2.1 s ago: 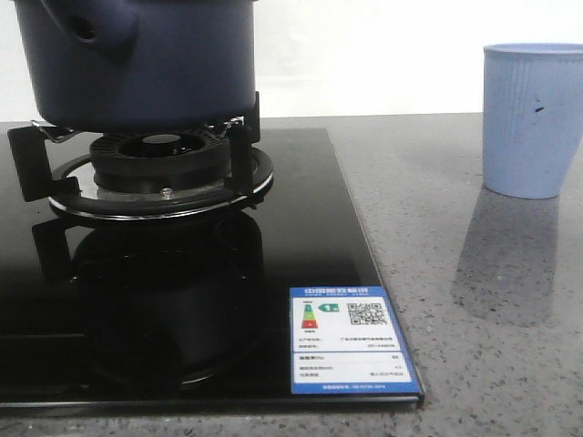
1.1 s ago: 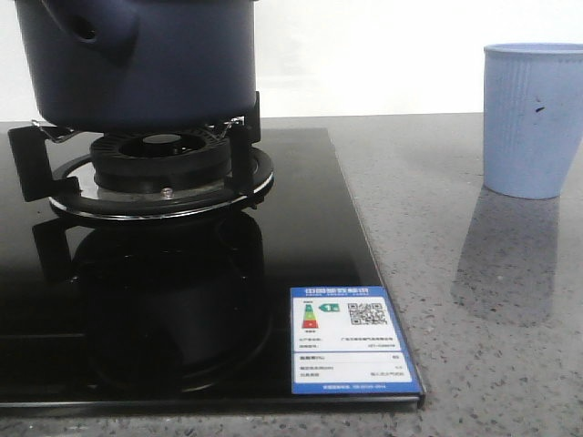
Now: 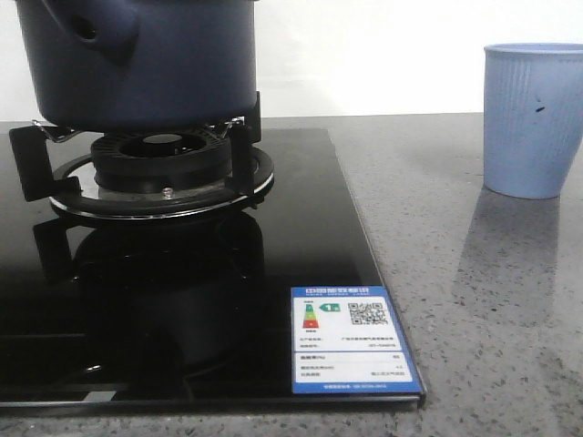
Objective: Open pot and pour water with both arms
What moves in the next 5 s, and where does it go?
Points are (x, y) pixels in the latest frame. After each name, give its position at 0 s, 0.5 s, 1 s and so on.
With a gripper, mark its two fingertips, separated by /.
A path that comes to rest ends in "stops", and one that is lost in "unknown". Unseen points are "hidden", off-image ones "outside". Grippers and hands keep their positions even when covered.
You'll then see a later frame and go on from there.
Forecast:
light blue ribbed cup: (531, 119) (531, 119) (531, 119) (531, 119) (531, 119) (531, 119) (522, 116) (519, 116) (519, 116) (523, 116) (504, 62)
right gripper: outside outside (551, 116)/(581, 111) (569, 110)/(581, 106) (549, 135)/(581, 128) (508, 143)/(581, 135) (475, 145)/(576, 135) (468, 131)/(571, 123) (468, 146)/(565, 136) (472, 153)/(558, 142) (452, 98)/(541, 89)

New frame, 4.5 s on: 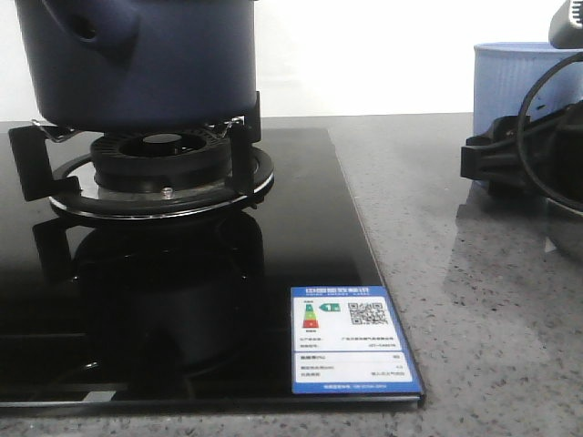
light blue ribbed cup: (523, 116) (504, 62) (390, 0) hidden hidden hidden hidden hidden hidden hidden hidden
right gripper: (472, 153)/(558, 142) (452, 98)/(541, 89) (351, 0)/(437, 0) (298, 0)/(350, 0) (273, 0)/(314, 0) (260, 0)/(296, 0) outside outside outside outside outside

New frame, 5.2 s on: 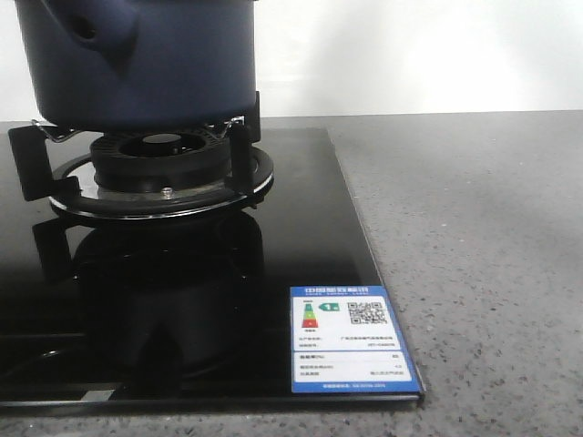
light blue ribbed cup: hidden hidden (565, 44) (555, 63) (539, 95) (538, 103) stops
right gripper: outside outside (529, 79)/(581, 73) (519, 97)/(579, 91) (501, 127)/(572, 120) (500, 129)/(573, 123) (519, 127)/(581, 120) outside outside outside outside

